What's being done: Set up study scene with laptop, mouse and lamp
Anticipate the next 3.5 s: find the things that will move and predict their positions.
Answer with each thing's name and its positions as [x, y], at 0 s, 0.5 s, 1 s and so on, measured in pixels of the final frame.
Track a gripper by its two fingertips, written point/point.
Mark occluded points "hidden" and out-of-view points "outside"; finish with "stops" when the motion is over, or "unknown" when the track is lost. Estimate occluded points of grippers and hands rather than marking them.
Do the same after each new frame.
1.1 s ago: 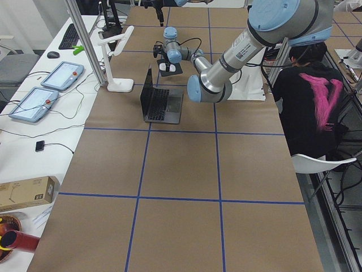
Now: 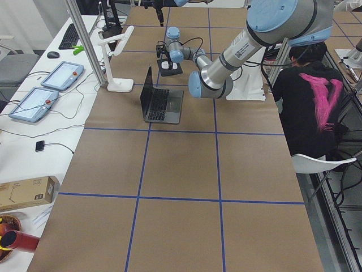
robot's left gripper: [170, 69]/[170, 63] [170, 70]/[170, 63] [170, 70]/[170, 60] [174, 71]/[176, 61] [169, 85]/[175, 75] [151, 118]/[160, 106] [135, 170]/[145, 154] [152, 201]/[160, 182]
robot's right gripper: [162, 26]/[160, 19] [162, 26]/[160, 19] [162, 25]/[160, 18] [161, 23]/[158, 16] [160, 18]/[157, 12] [165, 7]/[165, 1] [174, 4]/outside [178, 5]/outside

